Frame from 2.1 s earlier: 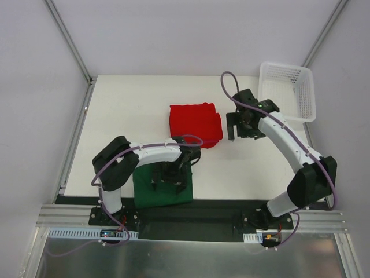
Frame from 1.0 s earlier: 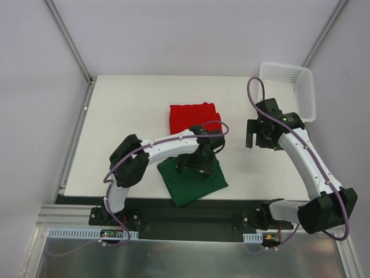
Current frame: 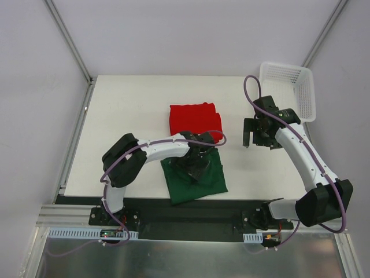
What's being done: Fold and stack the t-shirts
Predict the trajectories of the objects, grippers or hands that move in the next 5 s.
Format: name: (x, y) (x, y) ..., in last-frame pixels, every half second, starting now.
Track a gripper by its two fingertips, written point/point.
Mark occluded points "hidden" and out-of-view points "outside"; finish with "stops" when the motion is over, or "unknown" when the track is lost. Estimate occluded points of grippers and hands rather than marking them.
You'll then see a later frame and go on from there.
green t-shirt: (194, 175) (194, 173) (195, 171) (196, 171) (196, 169) (194, 167) stops
robot's left gripper: (175, 170)/(192, 181) (176, 161)/(189, 177) (172, 152)/(185, 167) (180, 159)/(194, 174) (178, 158)/(192, 173) (174, 152)/(188, 167) (162, 132)/(184, 138) (152, 159)/(168, 154) (160, 157)/(171, 148) (161, 162)/(172, 153) (164, 157)/(174, 148)
robot's right gripper: (248, 146)/(270, 148) (246, 147)/(268, 149) (245, 148)/(267, 149) (243, 149)/(265, 150) (243, 148)/(264, 150) (241, 148)/(262, 150) (230, 149)/(249, 153) (220, 149)/(232, 159) (221, 158)/(231, 168) (219, 154)/(228, 165) (212, 151)/(221, 161)

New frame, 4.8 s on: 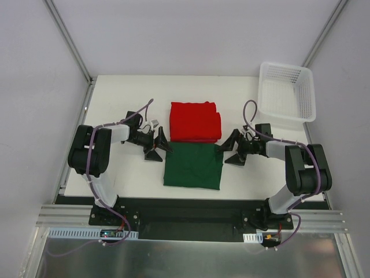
robot's left gripper: (163, 159)/(173, 150) (166, 158)/(175, 149) (167, 155)/(175, 147) (168, 153)/(175, 145) (166, 158)/(174, 150) (165, 160)/(173, 152) (169, 162)/(177, 154) (172, 163)/(180, 155) (174, 163)/(182, 156) (176, 164)/(182, 159) (179, 165)/(179, 164)
robot's right gripper: (216, 150)/(225, 161) (212, 154)/(220, 164) (215, 159)/(225, 168) (210, 156)/(218, 166) (209, 153)/(217, 163) (206, 153)/(215, 163) (208, 158)/(218, 167) (208, 161)/(217, 171) (202, 161)/(211, 170) (200, 162)/(207, 169) (201, 170)/(202, 170)

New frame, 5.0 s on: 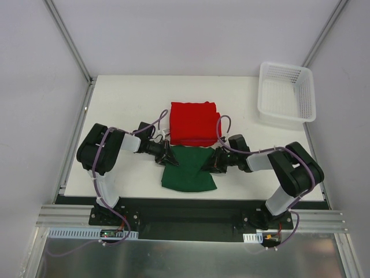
green t-shirt: (190, 169) (191, 163) (191, 144) (193, 133) (195, 122) (196, 113) (196, 117) stops
robot's left gripper: (179, 165)/(179, 164) (177, 159)/(178, 159) (180, 136)/(181, 135) (184, 120)/(185, 119) (183, 105)/(184, 104) (183, 110)/(184, 110) (183, 112)/(184, 112) (183, 114)/(183, 113) (176, 118)/(187, 110) (161, 119)/(176, 114) (166, 109)/(180, 102)
robot's right gripper: (201, 170)/(202, 170) (205, 162)/(205, 162) (207, 150)/(207, 151) (212, 128)/(213, 128) (213, 110)/(213, 110) (212, 114)/(213, 114) (211, 118)/(212, 118) (211, 118)/(211, 118) (210, 113)/(223, 122) (223, 99)/(240, 105) (216, 111)/(231, 117)

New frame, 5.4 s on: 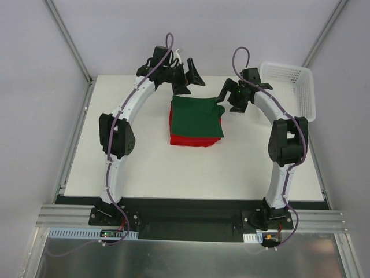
green t-shirt: (197, 117) (196, 122) (195, 127) (192, 132) (189, 138) stops
red t-shirt: (195, 123) (194, 128) (193, 132) (190, 137) (187, 142) stops
robot's left gripper: (191, 92)/(204, 83) (199, 113)/(213, 105) (196, 132)/(210, 126) (192, 139)/(207, 134) (193, 132)/(209, 127) (192, 131)/(208, 126) (190, 135)/(206, 130) (189, 138)/(205, 133) (189, 139)/(205, 134) (189, 140)/(205, 136) (190, 144)/(206, 140)
robot's right gripper: (216, 102)/(230, 110) (233, 101)/(247, 111) (228, 108)/(242, 118) (213, 113)/(224, 124) (210, 123)/(221, 135) (208, 119)/(218, 131) (206, 111)/(215, 123) (198, 111)/(208, 123) (194, 111)/(202, 124) (193, 124)/(203, 136) (188, 121)/(199, 133)

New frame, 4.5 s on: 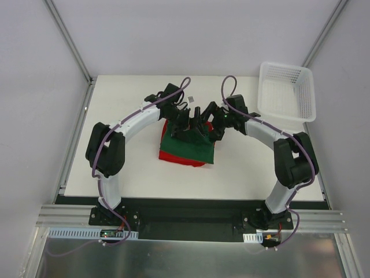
robot's left gripper: (189, 140)/(205, 135) (190, 144)/(206, 140) (189, 143)/(205, 139) (189, 140)/(205, 136) (188, 142)/(204, 139) (189, 142)/(204, 139) (178, 146)/(194, 141) (174, 133)/(188, 127) (174, 134)/(188, 127) (174, 124)/(188, 118) (171, 123)/(185, 117)
robot's right gripper: (192, 124)/(203, 136) (189, 122)/(199, 133) (185, 111)/(194, 123) (181, 116)/(190, 127) (186, 113)/(197, 124) (198, 99)/(210, 110) (184, 97)/(193, 109) (183, 110)/(194, 121) (193, 117)/(206, 127) (194, 110)/(206, 119) (189, 115)/(200, 126)

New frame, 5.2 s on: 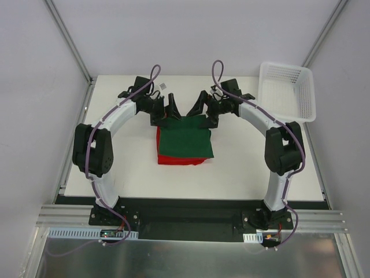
green t-shirt: (185, 137) (185, 136) (185, 136) (185, 136) (185, 136) (185, 136) (185, 136) (185, 137) (190, 138) (217, 148) (238, 151)
red t-shirt: (183, 142) (183, 142) (183, 142) (183, 142) (183, 142) (183, 142) (183, 142) (183, 142) (188, 144) (213, 152) (232, 155)
robot's left gripper: (169, 125)/(183, 119) (164, 132)/(178, 126) (161, 132)/(175, 126) (129, 143)/(148, 136) (125, 158)/(144, 152) (126, 159)/(145, 153) (126, 162)/(146, 155) (126, 164)/(146, 157) (127, 164)/(147, 157) (130, 163)/(149, 157) (131, 166)/(150, 160)
robot's right gripper: (187, 116)/(198, 127) (189, 124)/(200, 133) (189, 122)/(202, 130) (180, 133)/(200, 131) (179, 141)/(198, 138) (184, 135)/(203, 135) (175, 135)/(195, 136) (173, 143)/(191, 143) (179, 143)/(198, 144) (207, 152)/(226, 155) (233, 150)/(250, 159)

